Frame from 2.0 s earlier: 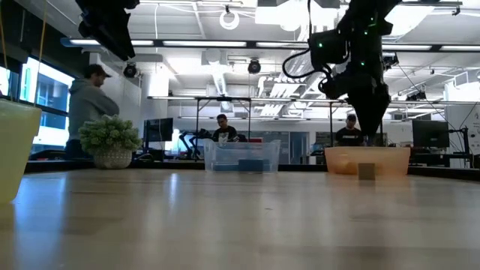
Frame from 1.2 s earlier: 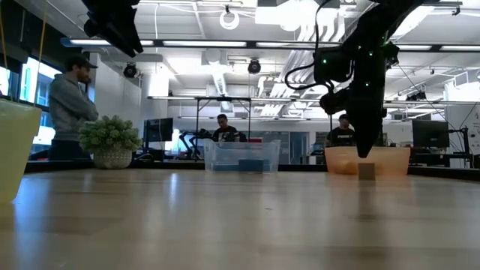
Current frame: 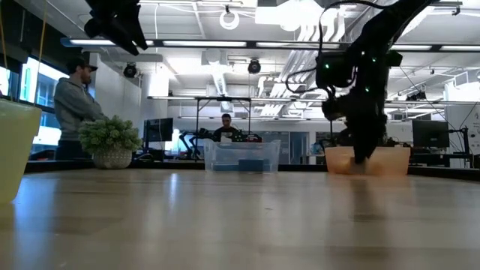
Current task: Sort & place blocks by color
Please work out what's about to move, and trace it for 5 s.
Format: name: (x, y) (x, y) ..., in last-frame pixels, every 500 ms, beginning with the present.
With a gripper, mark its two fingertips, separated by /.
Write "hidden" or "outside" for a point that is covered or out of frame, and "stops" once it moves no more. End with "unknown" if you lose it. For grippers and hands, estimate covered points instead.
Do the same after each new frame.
small wooden block: (358, 166) (300, 106) (258, 31) hidden hidden hidden hidden hidden hidden hidden (138, 5)
robot's left gripper: (137, 54)/(146, 50) (140, 53)/(147, 44) (144, 42)/(147, 27) (143, 41)/(145, 21) (185, 5)/outside outside outside outside outside (224, 2)/outside (112, 26)/(101, 11)
robot's right gripper: (359, 165)/(361, 166) (301, 104)/(304, 109) (259, 24)/(262, 34) outside outside outside outside outside outside outside outside

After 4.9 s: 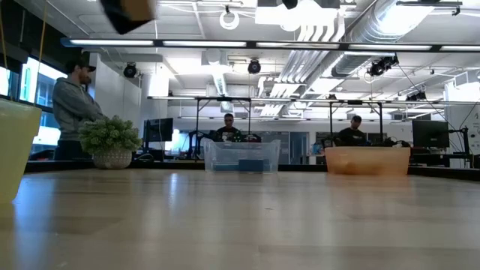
robot's left gripper: (150, 22)/(143, 8) outside outside outside outside outside outside (113, 22)/(104, 3) (105, 46)/(92, 31) (114, 57)/(106, 48) (119, 65)/(116, 60)
robot's right gripper: outside outside outside outside/(243, 3) outside/(247, 15) (245, 1)/(246, 16) outside outside outside outside outside

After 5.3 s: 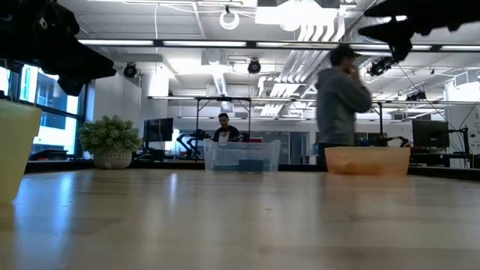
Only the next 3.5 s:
robot's right gripper: (361, 12)/(357, 28) (375, 38)/(368, 53) (379, 60)/(372, 73) (379, 63)/(372, 77) stops

